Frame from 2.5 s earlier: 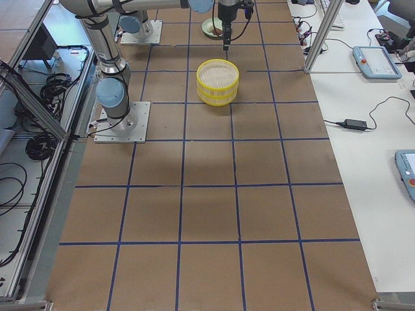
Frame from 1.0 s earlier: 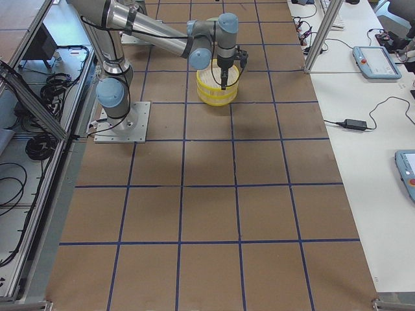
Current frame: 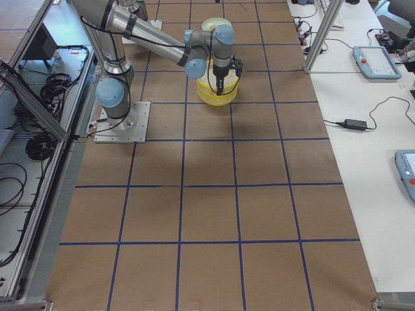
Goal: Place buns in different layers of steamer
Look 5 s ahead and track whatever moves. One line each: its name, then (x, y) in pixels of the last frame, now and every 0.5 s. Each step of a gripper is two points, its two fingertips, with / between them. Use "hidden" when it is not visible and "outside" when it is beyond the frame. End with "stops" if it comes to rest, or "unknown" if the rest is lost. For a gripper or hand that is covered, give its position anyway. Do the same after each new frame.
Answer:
yellow steamer layer: (218, 78) (219, 76) (220, 73) (221, 71) (221, 62) (218, 53) (218, 52) (219, 54) (219, 55) stops
robot's left gripper: outside/(217, 3) outside/(217, 3) outside/(217, 2) outside/(218, 2) outside/(224, 0) (220, 7)/(222, 14) (212, 16)/(217, 22) (208, 20)/(213, 26) (208, 22)/(212, 27) (209, 24)/(211, 26) (213, 15)/(213, 15)
robot's right gripper: (219, 89)/(219, 95) (219, 91)/(219, 93) (219, 91)/(219, 92) (222, 85)/(222, 86) (221, 75)/(221, 76) (218, 65)/(218, 66) (218, 64)/(218, 65) (219, 67)/(219, 68) stops

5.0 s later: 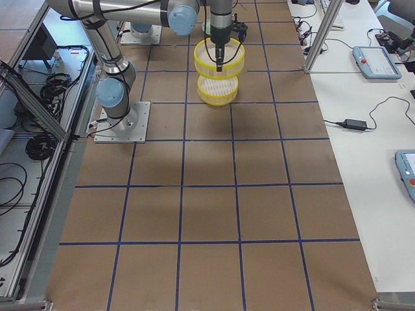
yellow steamer layer: (219, 58) (221, 70) (223, 82) (225, 93) (225, 93) (226, 92) (224, 89) (224, 83) (224, 77) stops
robot's left gripper: (213, 14)/(213, 14) (222, 14)/(222, 14) (225, 39)/(225, 39) (219, 67)/(220, 68) (217, 71)/(219, 73) (216, 68)/(221, 73) (221, 56)/(226, 61) (224, 25)/(229, 33) (224, 1)/(228, 8) outside/(225, 6) outside/(222, 5)
robot's right gripper: (219, 70)/(219, 71) (220, 86)/(220, 87) (221, 103)/(221, 104) (222, 110)/(222, 111) (223, 109)/(223, 111) (223, 109)/(223, 110) (222, 103)/(221, 104) (220, 83)/(220, 84) (222, 77)/(222, 78) (223, 87)/(223, 88) (221, 90)/(221, 91)

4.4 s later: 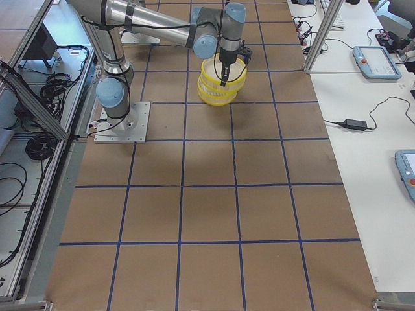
robot's left gripper: outside/(226, 6) outside/(223, 6) outside/(219, 3) stops
robot's right gripper: (223, 85)/(223, 86) (222, 89)/(221, 90) (221, 91)/(221, 92) (221, 88)/(221, 89) (219, 85)/(219, 86) (216, 88)/(216, 89) (216, 89)/(216, 90) (215, 90)/(215, 91) (215, 90)/(215, 92) (225, 75)/(223, 84) (224, 46)/(222, 58)

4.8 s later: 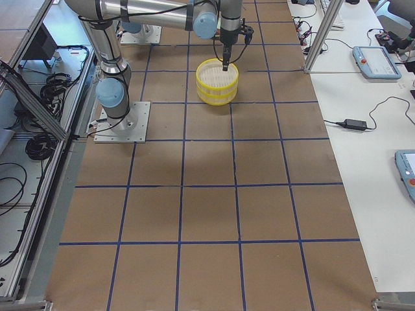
brown bun: hidden hidden hidden hidden hidden hidden hidden hidden (219, 58) (218, 61) (217, 67)
robot's left gripper: outside/(219, 5) (217, 5)/(218, 13) (217, 17)/(217, 24) (216, 23)/(214, 30) (216, 28)/(213, 34) (217, 30)/(217, 31) (222, 22)/(222, 23) (224, 31)/(225, 31) (216, 51)/(216, 52) (216, 62)/(216, 62) (214, 62)/(217, 64)
robot's right gripper: (227, 59)/(225, 70) (218, 39)/(216, 52) stops

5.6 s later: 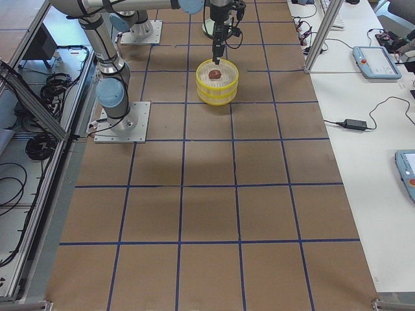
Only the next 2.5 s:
robot's left gripper: (214, 61)/(217, 63) (222, 38)/(225, 42) outside/(220, 3) outside outside outside

